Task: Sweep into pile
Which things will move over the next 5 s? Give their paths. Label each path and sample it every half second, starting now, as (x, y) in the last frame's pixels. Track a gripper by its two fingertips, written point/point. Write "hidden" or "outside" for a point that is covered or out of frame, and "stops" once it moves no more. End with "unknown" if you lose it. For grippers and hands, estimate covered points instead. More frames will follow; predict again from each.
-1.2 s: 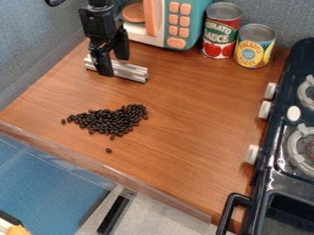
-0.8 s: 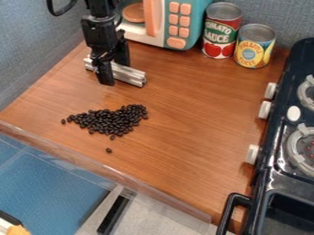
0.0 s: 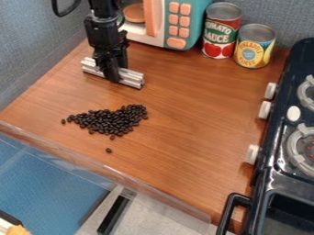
silver aluminum bar: (112, 73) (109, 73) (91, 74) (72, 74) (53, 77) (46, 83) (49, 92) (49, 98) (49, 101) (49, 105) (54, 109)
black robot gripper: (113, 81)/(122, 69) (110, 80)/(119, 69) (88, 80)/(100, 72) (66, 80)/(81, 74) (45, 83)/(63, 80) (37, 90)/(56, 88) (40, 98)/(58, 97) (39, 103)/(58, 102) (39, 106)/(58, 106) (39, 110)/(58, 110) (44, 115)/(63, 115)

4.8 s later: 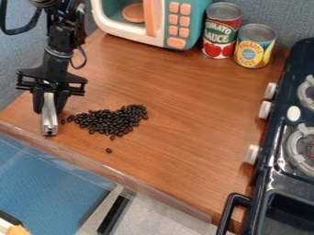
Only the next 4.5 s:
silver aluminum bar: (49, 107) (61, 113) (75, 115) (85, 116) (104, 119) (121, 116) (129, 111) (126, 101) (107, 74) (99, 70)
pile of black beans: (111, 120) (112, 120) (114, 120) (118, 121) (128, 121) (139, 120) (143, 119) stops
black robot gripper: (39, 113)/(58, 113) (51, 119)/(71, 119) (66, 122)/(85, 121) (76, 123)/(95, 122) (95, 127)/(115, 124) (113, 124)/(132, 120) (121, 118)/(139, 114) (118, 108)/(136, 104) (100, 82)/(118, 77) (92, 78)/(108, 73)

